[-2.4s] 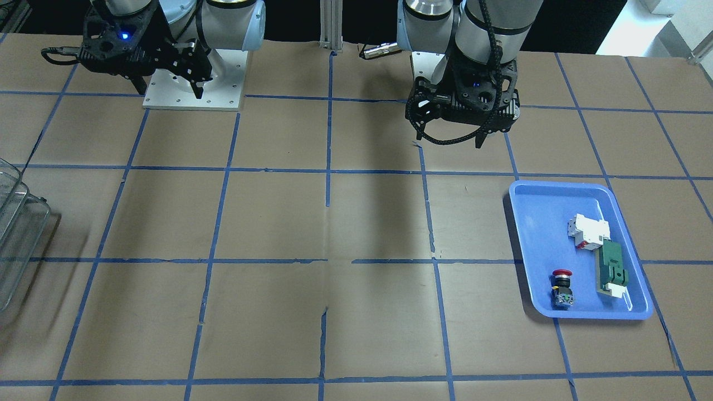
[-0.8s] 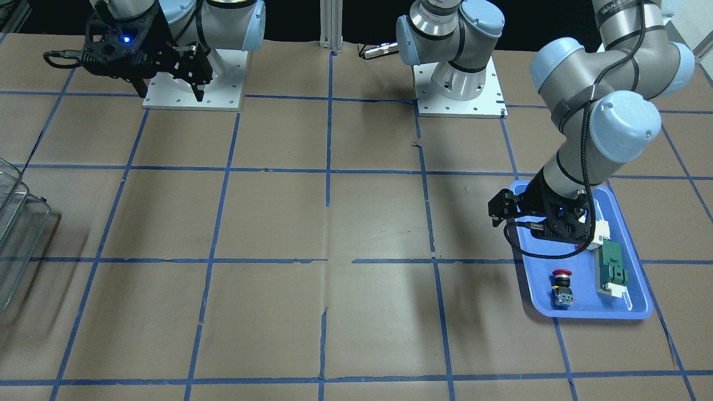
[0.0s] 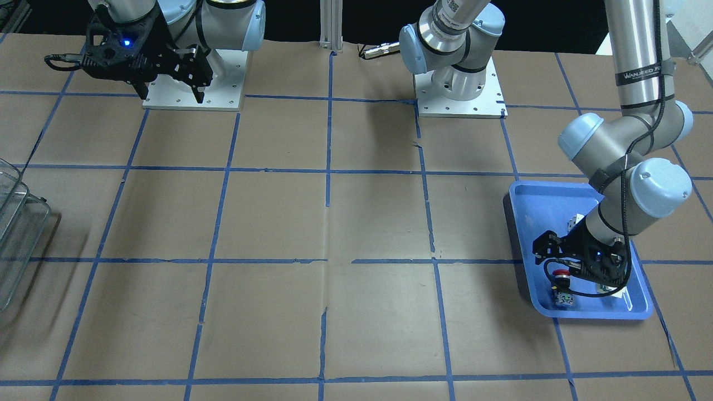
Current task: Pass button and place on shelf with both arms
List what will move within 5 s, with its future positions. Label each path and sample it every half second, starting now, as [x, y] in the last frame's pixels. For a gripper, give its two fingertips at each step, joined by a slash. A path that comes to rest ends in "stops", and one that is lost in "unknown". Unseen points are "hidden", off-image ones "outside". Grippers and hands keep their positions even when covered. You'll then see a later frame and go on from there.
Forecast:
red-capped push button: [563, 288] [563, 288] [563, 288] [537, 283] [485, 273] [434, 263] [369, 240] [301, 213] [269, 208] [240, 190] [210, 171]
robot's left gripper: [578, 272]/[537, 262] [580, 279]/[541, 267] [575, 280]/[541, 270] [569, 280]/[552, 274] [571, 278]/[553, 270] [480, 264]/[465, 248] [363, 227]/[358, 207] [323, 220]/[321, 201] [278, 212]/[278, 194] [237, 195]/[237, 177] [227, 182]/[228, 165]
robot's right gripper: [199, 98]/[146, 95] [199, 99]/[146, 96] [199, 99]/[146, 97] [199, 99]/[145, 97] [198, 100]/[145, 97] [185, 118]/[139, 106] [171, 130]/[145, 113] [148, 143]/[147, 117] [161, 157]/[170, 124] [171, 179]/[184, 141] [165, 197]/[179, 157]

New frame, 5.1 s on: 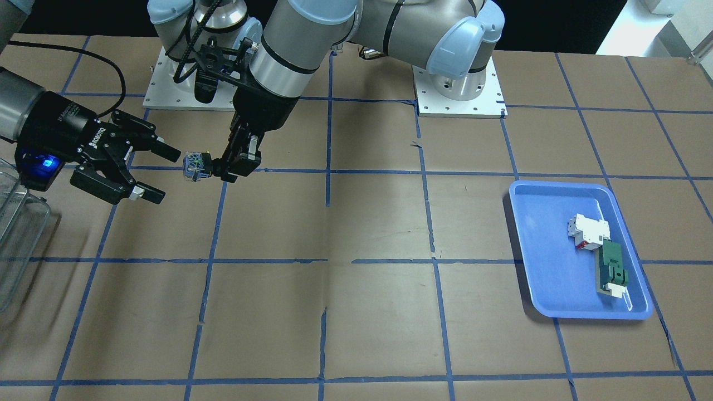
robot's left gripper: [226, 179]/[227, 162] [227, 178]/[228, 161] [227, 175]/[227, 158] [226, 172]/[227, 155] [227, 171]/[228, 154] [228, 173]/[229, 156] [227, 172]/[228, 155] [227, 175]/[227, 158] [226, 174]/[227, 157] [228, 176]/[229, 149] [243, 182]/[241, 142]
robot's right gripper: [163, 198]/[179, 158] [164, 196]/[181, 156] [168, 196]/[186, 152] [181, 193]/[196, 149] [190, 189]/[204, 145] [193, 183]/[206, 140] [195, 181]/[208, 139] [204, 175]/[212, 148] stops

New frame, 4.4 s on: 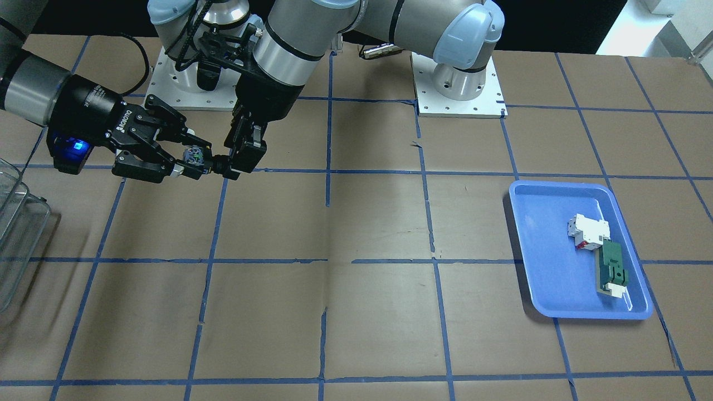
robot's left gripper: [228, 176]/[229, 151] [238, 180]/[237, 141] [311, 213]/[292, 171] [397, 210]/[363, 173] [465, 184]/[416, 158] [504, 149]/[449, 134] [505, 130]/[450, 125] [500, 129]/[447, 124] stops
robot's right gripper: [204, 173]/[211, 149] [202, 172]/[209, 151] [178, 172]/[180, 155] [109, 165]/[98, 154] outside outside outside outside outside outside outside

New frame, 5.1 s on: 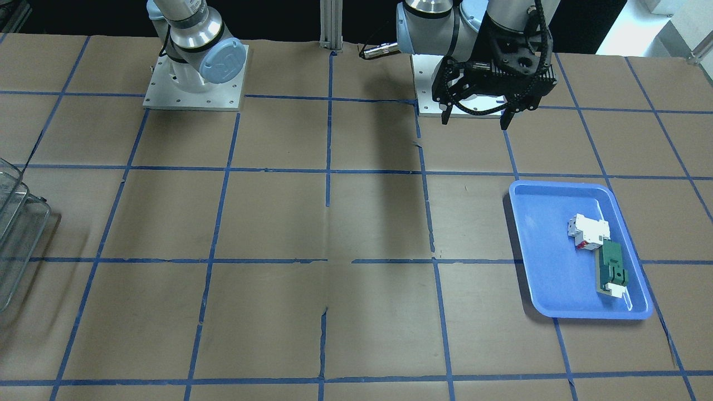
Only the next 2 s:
robot's right gripper: outside outside [28, 142]/outside [171, 126]/[112, 125] [200, 113]/[144, 112]

